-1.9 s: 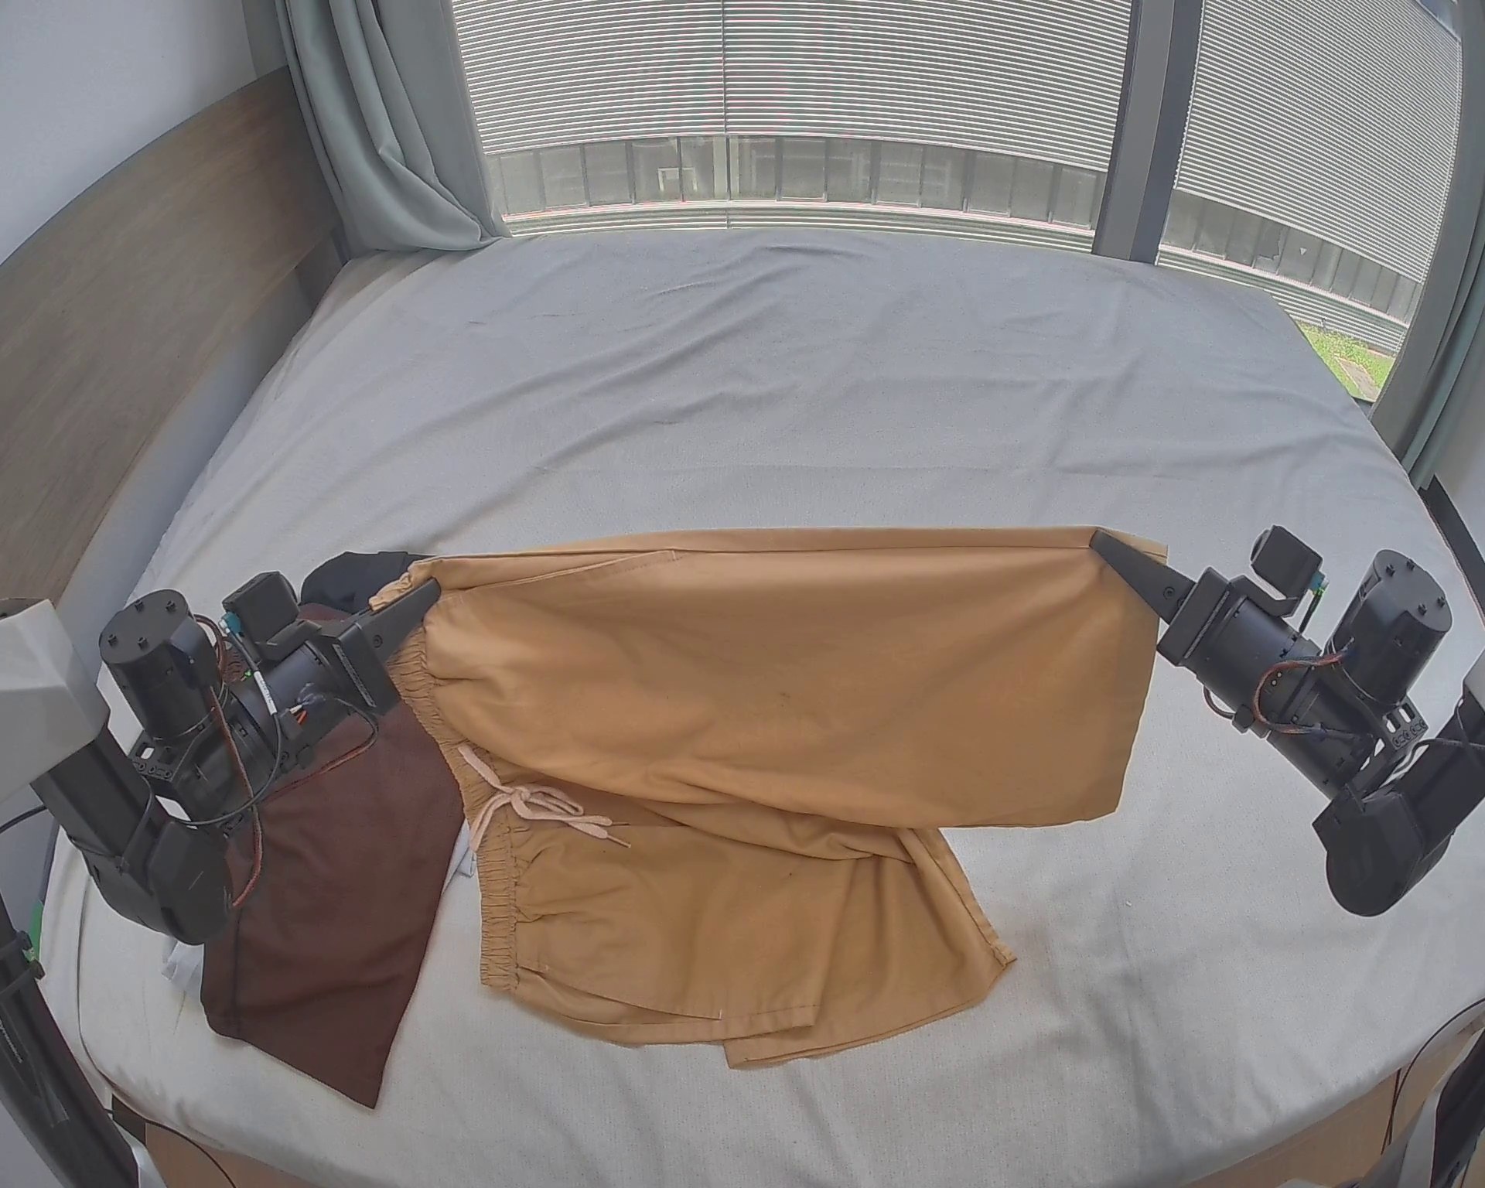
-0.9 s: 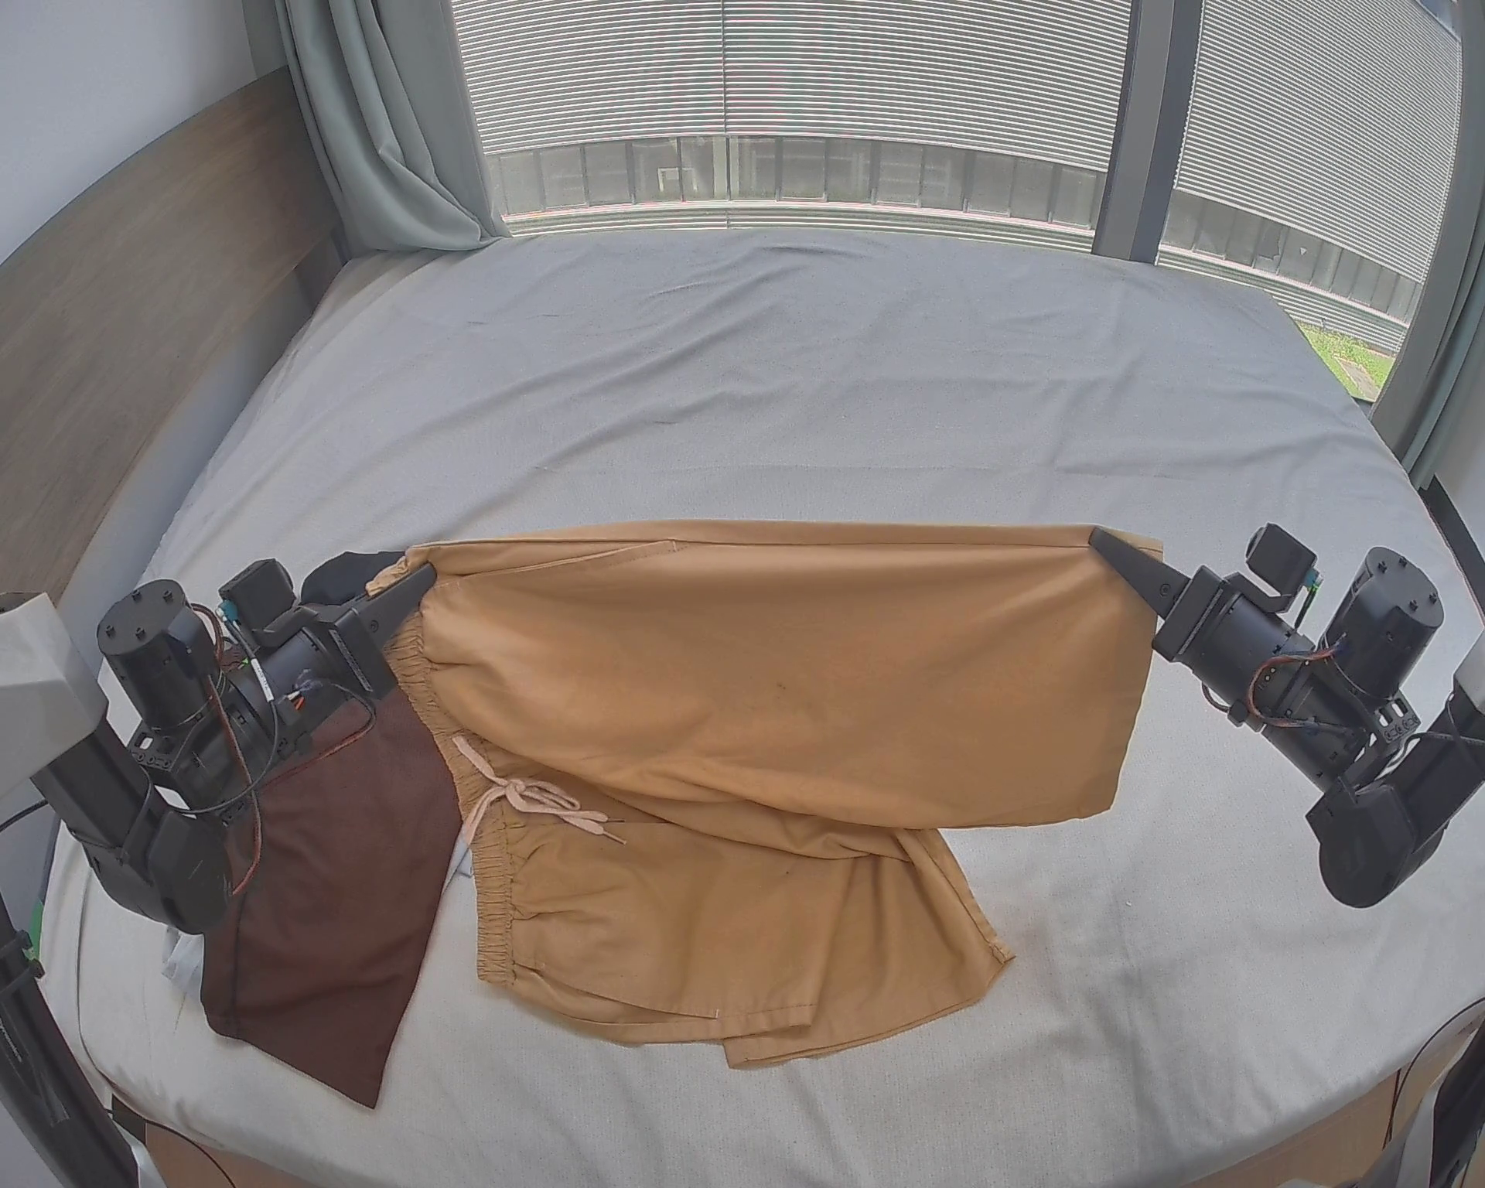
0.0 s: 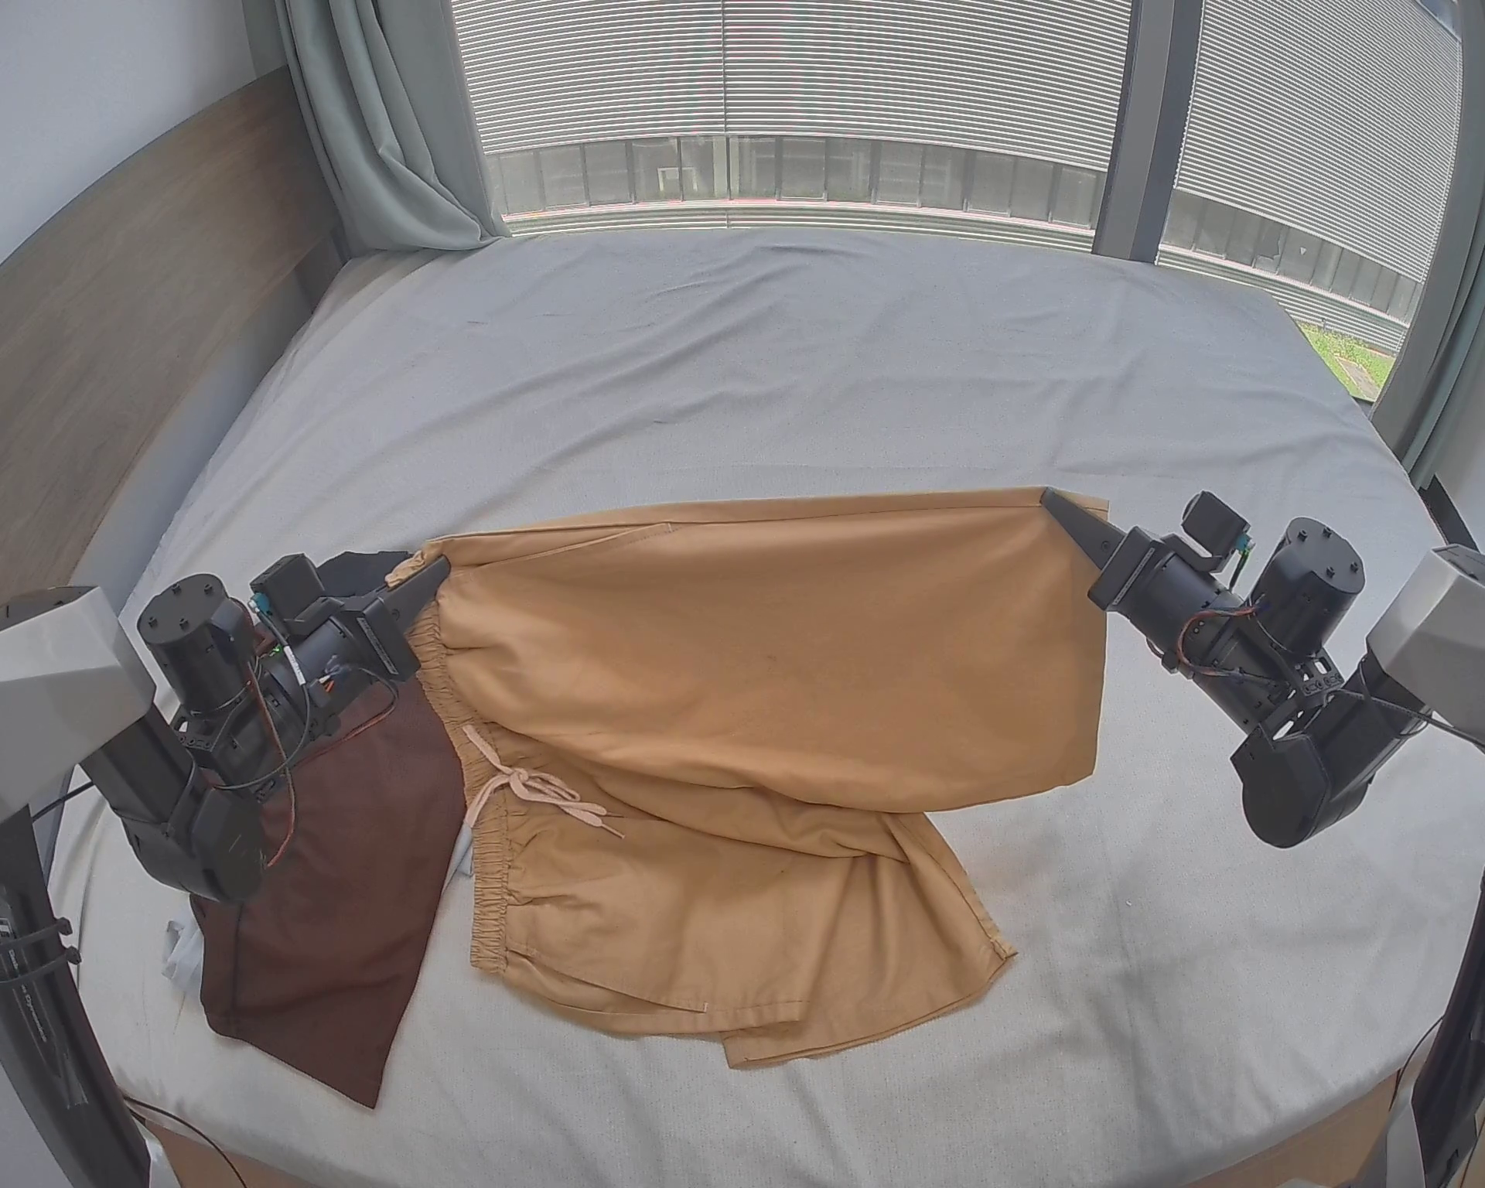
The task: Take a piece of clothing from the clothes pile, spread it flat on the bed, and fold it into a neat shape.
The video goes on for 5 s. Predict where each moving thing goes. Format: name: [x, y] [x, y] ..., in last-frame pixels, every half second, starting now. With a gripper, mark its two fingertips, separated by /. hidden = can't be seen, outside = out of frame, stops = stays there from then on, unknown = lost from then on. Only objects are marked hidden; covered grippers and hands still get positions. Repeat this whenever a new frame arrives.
tan drawstring shorts: [749, 745] [747, 738] [745, 731] [741, 731] [734, 740] [726, 752] [722, 767] stops
robot's left gripper: [438, 567]/[442, 567] [449, 556]/[453, 555] [458, 547]/[462, 546] [467, 539]/[471, 538] [480, 542]/[483, 540] [486, 547]/[491, 545] [470, 563]/[524, 535] [457, 617]/[513, 584] [400, 676]/[464, 662] [390, 689]/[449, 712] [393, 740]/[450, 782]
robot's right gripper: [1052, 492]/[1054, 492] [1033, 474]/[1035, 475] [1011, 463]/[1014, 464] [996, 465]/[999, 466] [982, 472]/[985, 473] [969, 478]/[972, 478] [942, 493]/[997, 506] [928, 556]/[986, 566] [950, 608]/[1011, 615] [991, 653]/[1047, 651] [987, 747]/[1046, 730]

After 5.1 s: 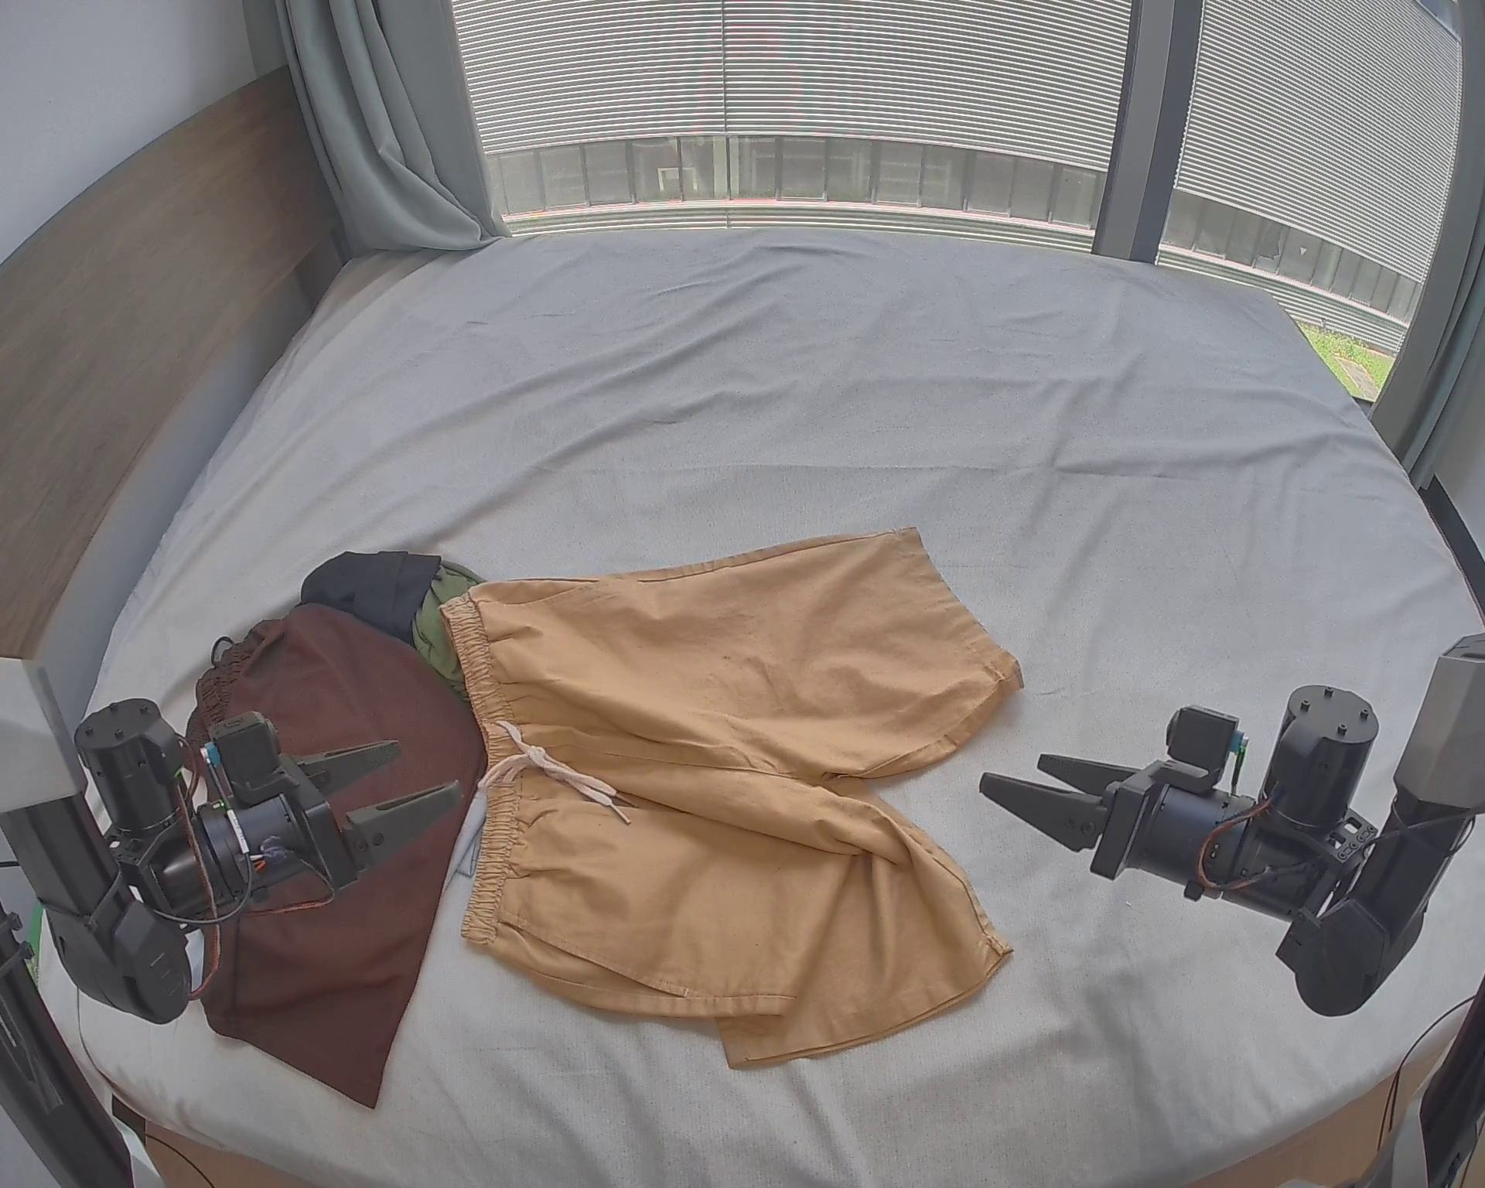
robot's left gripper: [397, 750]/[454, 791] [405, 763]/[462, 801] [404, 746]/[470, 804] [408, 753]/[474, 814] [407, 753]/[473, 813] [407, 753]/[473, 813] [411, 756]/[476, 816] [413, 759]/[479, 819] stops
robot's right gripper: [986, 777]/[1043, 758] [977, 842]/[1036, 826] [976, 889]/[1035, 874] [981, 916]/[1042, 905] [966, 947]/[1026, 941] [950, 954]/[995, 955] [988, 925]/[991, 925] [1016, 852]/[1020, 852] [1034, 786]/[1038, 786] [1026, 743]/[1029, 743] [1024, 726]/[1028, 727]

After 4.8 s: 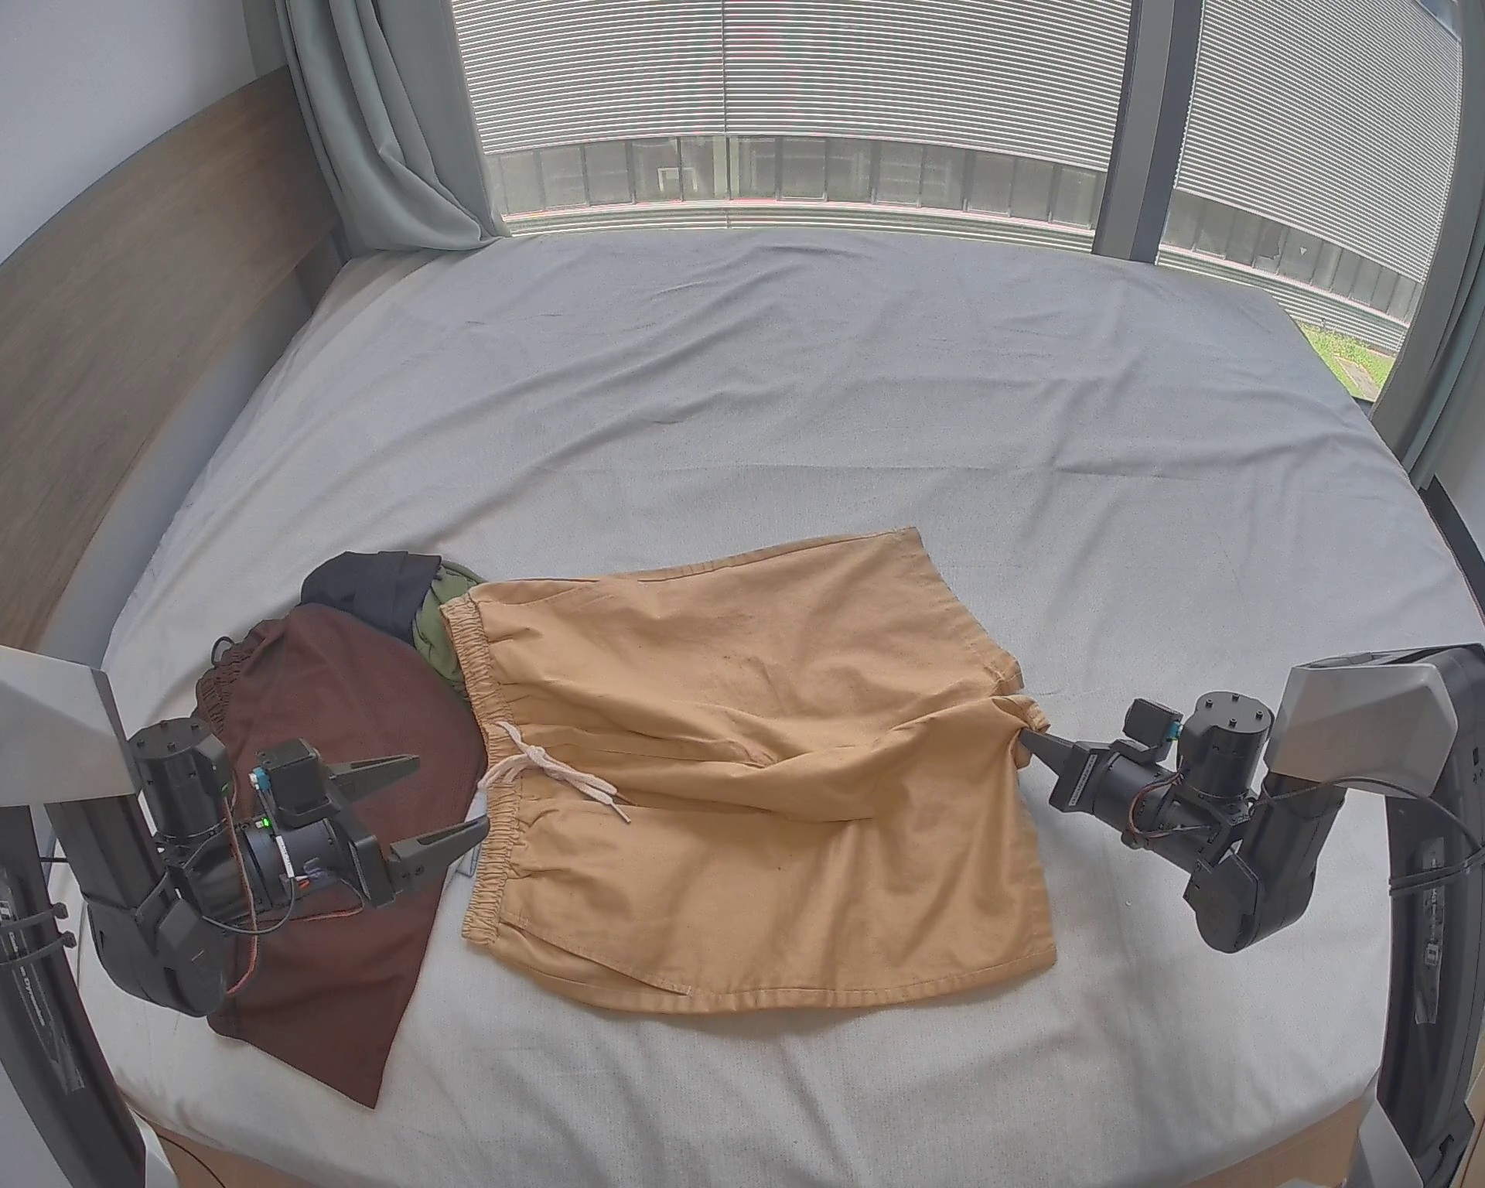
robot's left gripper: [420, 765]/[485, 825] [430, 750]/[494, 807] [445, 759]/[505, 818] [444, 779]/[503, 839] [444, 808]/[500, 854] [440, 842]/[496, 880] [439, 885]/[492, 912] [451, 916]/[502, 931] [469, 930]/[518, 939] [484, 930]/[534, 936] [506, 932]/[510, 933]
robot's right gripper: [1025, 730]/[1029, 730] [1023, 727]/[1031, 728] [1006, 718]/[1068, 723] [971, 760]/[1035, 754] [967, 767]/[1032, 756] [965, 770]/[1031, 759] [966, 770]/[1031, 760] [968, 768]/[1033, 758] [968, 766]/[1034, 756] [970, 764]/[1036, 755] [976, 812]/[1036, 792]

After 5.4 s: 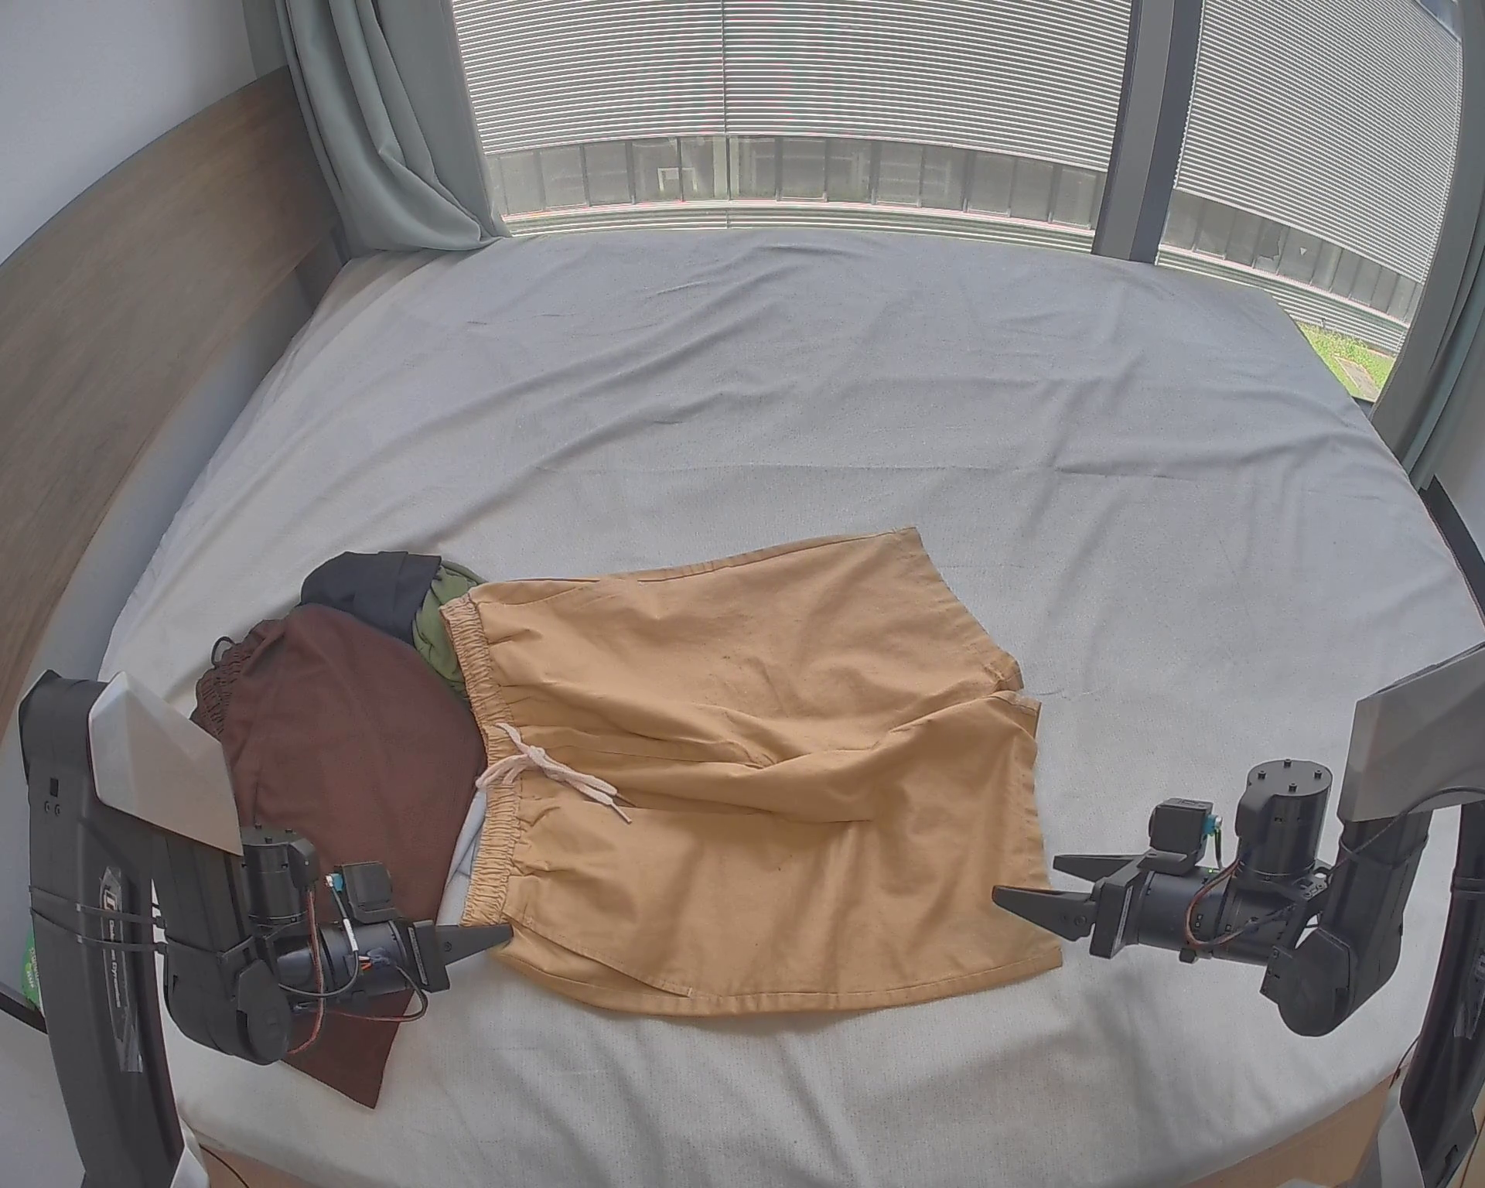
tan drawstring shorts: [752, 770] [752, 770] [752, 770] [752, 770] [752, 770] [752, 770] [752, 775] [752, 781] [752, 790] [752, 803] [752, 818]
robot's left gripper: [506, 933]/[510, 933] [507, 933]/[510, 934] [507, 934]/[510, 934] [506, 934]/[510, 934] [506, 933]/[510, 934] [506, 933]/[510, 934] [501, 944]/[506, 945] [495, 964]/[499, 966] [494, 975]/[498, 976] [496, 996]/[499, 999] [485, 1026]/[488, 1029]
robot's right gripper: [996, 887]/[1056, 857] [1012, 924]/[1073, 891] [1011, 946]/[1073, 917] [997, 967]/[1056, 943] [986, 967]/[1039, 948] [1016, 947]/[1020, 946] [1019, 960]/[1022, 959] [1024, 974]/[1028, 971] [1022, 980]/[1026, 978] [1025, 1001]/[1029, 999] [1035, 1025]/[1039, 1021]

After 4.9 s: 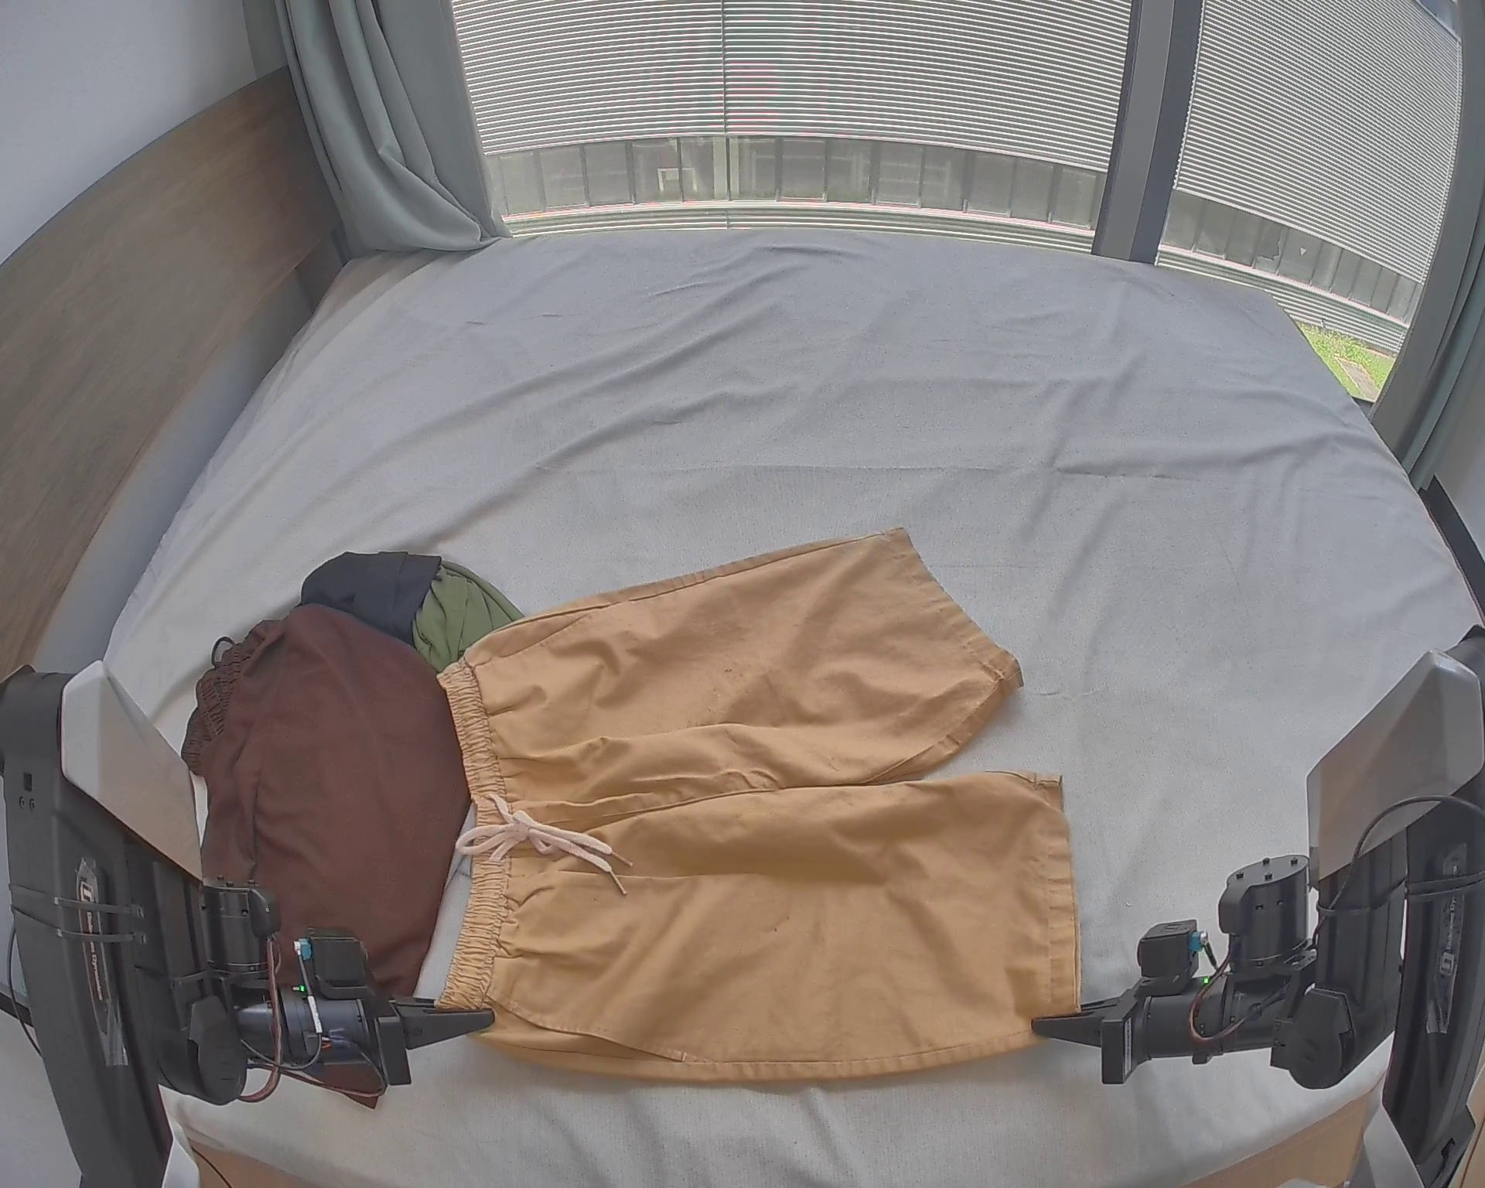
tan drawstring shorts: [752, 814] [752, 831] [752, 829] [751, 821] [749, 806] [746, 790] [745, 761] [751, 740] [756, 725] [756, 717] [754, 708]
robot's left gripper: [487, 1016]/[490, 1019] [482, 1053]/[485, 1057] [483, 1045]/[486, 1049] [486, 977]/[489, 980] [478, 919]/[481, 921] [474, 894]/[477, 896] [465, 851]/[469, 853] [468, 829]/[471, 830] [465, 822]/[469, 823] [461, 812]/[465, 813] [453, 789]/[457, 789]
robot's right gripper: [1034, 1021]/[1038, 1018] [1035, 1029]/[1038, 1025] [1035, 1020]/[1038, 1017] [1040, 952]/[1043, 949] [1045, 890]/[1048, 888] [1051, 847]/[1054, 845] [1056, 802]/[1058, 801] [1050, 727]/[1052, 726] [1041, 628]/[1043, 628] [1030, 591]/[1033, 591] [1014, 559]/[1017, 559]

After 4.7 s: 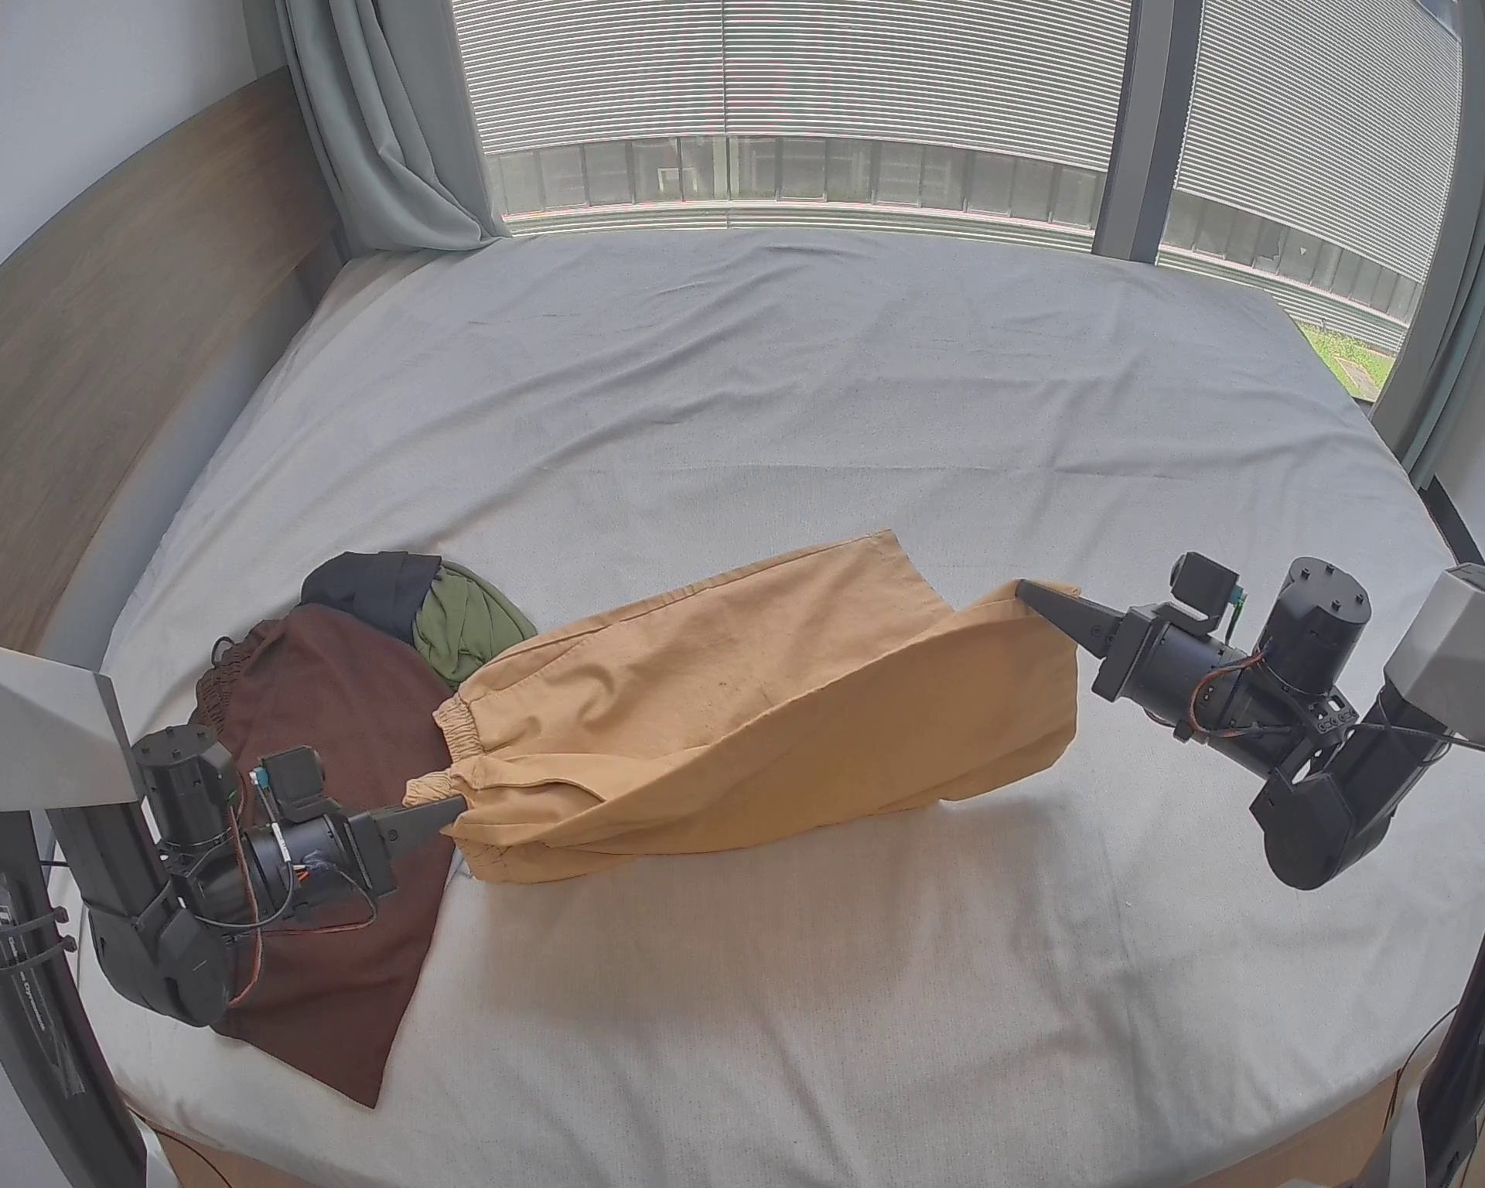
tan drawstring shorts: [756, 715] [752, 703] [747, 694] [742, 691] [737, 691] [732, 692] stops
robot's left gripper: [457, 805]/[462, 806] [449, 778]/[453, 778] [445, 758]/[449, 757] [446, 734]/[450, 733] [454, 733]/[457, 731] [454, 720]/[458, 719] [452, 724]/[468, 716] [423, 719]/[478, 693] [419, 703]/[475, 677] [424, 698]/[482, 673] [431, 696]/[490, 672]
robot's right gripper: [1023, 583]/[1026, 583] [1009, 538]/[1012, 538] [995, 493]/[998, 494] [977, 497]/[980, 498] [956, 488]/[959, 489] [934, 492]/[938, 493] [924, 493]/[932, 495] [885, 502]/[944, 517] [878, 549]/[941, 566] [883, 620]/[947, 632] [872, 689]/[938, 697]

